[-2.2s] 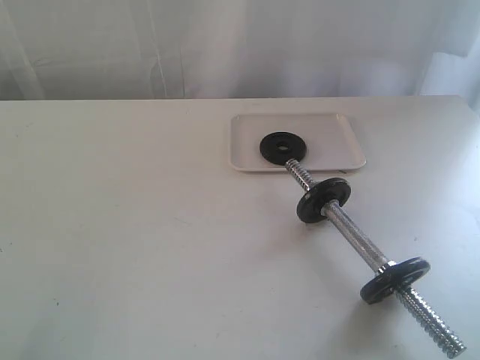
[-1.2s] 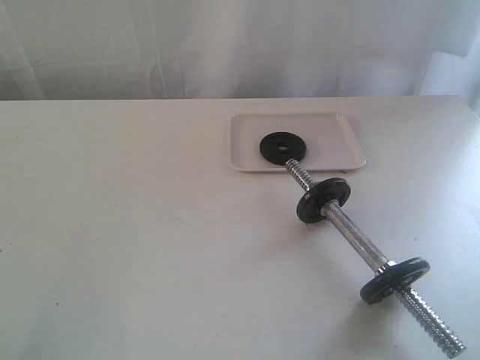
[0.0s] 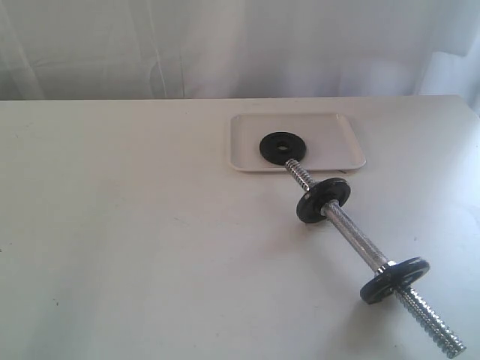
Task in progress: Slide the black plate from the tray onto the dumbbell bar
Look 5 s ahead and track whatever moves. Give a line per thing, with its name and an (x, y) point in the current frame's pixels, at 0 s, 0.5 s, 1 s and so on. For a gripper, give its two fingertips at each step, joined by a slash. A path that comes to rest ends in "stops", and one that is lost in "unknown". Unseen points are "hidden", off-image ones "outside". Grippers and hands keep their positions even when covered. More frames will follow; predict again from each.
robot's left gripper: outside outside outside outside (159, 6)/(162, 7) (218, 54)/(219, 57) (292, 163)/(293, 165) (336, 206)/(332, 212) (353, 195)/(327, 236) (364, 215)/(340, 251) (361, 224)/(349, 245)

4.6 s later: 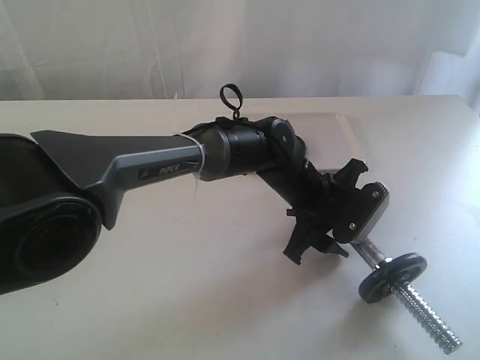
chrome dumbbell bar with two black plates: (360, 241) (356, 236) (336, 236) (280, 229) (234, 223) (210, 218) (212, 216) (213, 213) stops
robot's left gripper: (365, 218)/(342, 252) (355, 225)/(346, 245) (330, 228)/(322, 248) (281, 224)/(274, 243) (205, 216)/(201, 234) (209, 214)/(206, 232) (231, 189)/(228, 230) (247, 196)/(248, 236) (250, 212)/(251, 235) stops

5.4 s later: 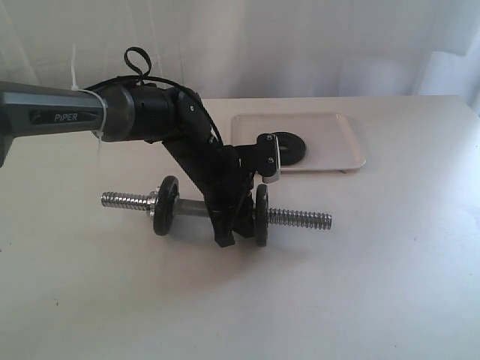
robot's right gripper: outside outside outside (442, 15)/(442, 15) (360, 94)/(360, 94) (360, 146)/(360, 146) (324, 145)/(324, 145) (287, 148)/(287, 148) (283, 144)/(293, 139) (264, 156)/(305, 137) (261, 153)/(303, 133)

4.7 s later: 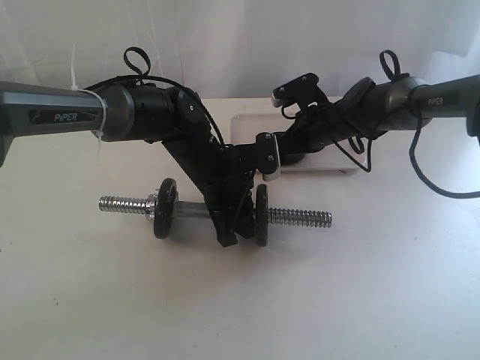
black weight plate: (283, 148) (283, 148) (282, 148) (281, 148) (281, 148) (281, 148) (281, 149) (282, 152) (297, 155) (307, 154) (316, 146)
robot's right gripper: (265, 155)/(307, 135) (258, 145)/(300, 126) (258, 156)/(299, 137) (257, 157)/(299, 140) (259, 159)/(301, 142) (260, 161)/(301, 146) (262, 161)/(301, 146) (262, 160)/(301, 144) (281, 159)/(319, 144) (285, 162)/(324, 147) (293, 155)/(333, 140)

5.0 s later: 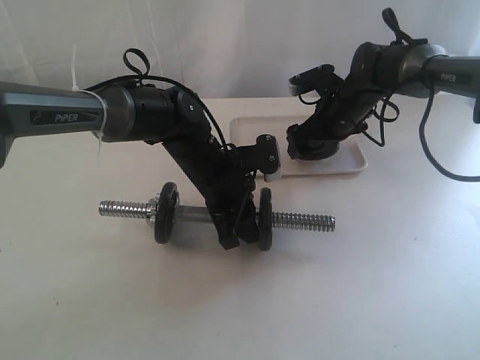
chrome dumbbell bar with two black plates: (216, 216) (216, 216) (216, 216) (216, 216) (216, 216) (216, 216) (216, 216) (216, 216) (215, 217) (211, 214) (200, 207)
black weight plate: (316, 146) (317, 146) (318, 147) (319, 148) (320, 148) (320, 148) (319, 147) (321, 152) (332, 156) (346, 157) (347, 160)
robot's left gripper: (252, 217)/(254, 240) (252, 218)/(254, 240) (252, 218)/(254, 240) (252, 218)/(254, 240) (252, 218)/(254, 240) (252, 218)/(254, 240) (252, 218)/(254, 240) (252, 218)/(254, 240) (252, 220)/(253, 242) (251, 222)/(253, 244) (236, 204)/(241, 222)
robot's right gripper: (293, 155)/(333, 140) (295, 162)/(336, 147) (299, 160)/(340, 146) (299, 149)/(341, 135) (297, 153)/(340, 141) (301, 162)/(344, 150) (299, 158)/(341, 146) (300, 159)/(341, 147) (304, 147)/(349, 141) (326, 160)/(372, 162) (325, 150)/(366, 165)

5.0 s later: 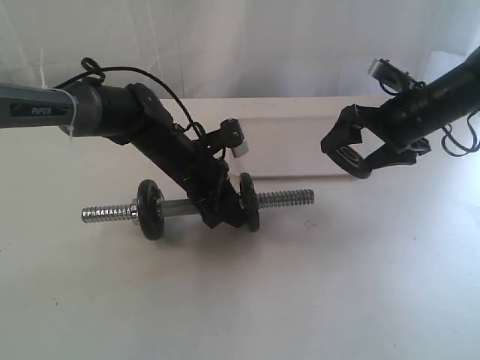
chrome dumbbell bar with two black plates: (199, 206) (197, 194) (197, 189) (200, 188) (200, 187) (199, 186) (198, 185) (192, 191) (184, 198) (176, 205) (184, 211)
black weight plate: (347, 160) (323, 150) (317, 149) (316, 147) (311, 147) (305, 147) (300, 148) (295, 160) (289, 174) (284, 189) (269, 198)
robot's left gripper: (236, 204)/(241, 222) (235, 188)/(239, 205) (233, 181)/(238, 198) (237, 180)/(242, 197) (238, 179)/(243, 196) (239, 178)/(244, 194) (237, 176)/(242, 192) (234, 181)/(238, 198) (222, 198)/(221, 216) (219, 202)/(217, 221) (225, 210)/(221, 229)
robot's right gripper: (324, 150)/(363, 166) (303, 133)/(332, 158) (302, 138)/(326, 165) (301, 132)/(324, 161) (301, 132)/(324, 161) (292, 135)/(316, 162) (280, 136)/(307, 162) (277, 146)/(304, 169) (267, 170)/(288, 193) (264, 176)/(285, 198) (246, 188)/(267, 207)

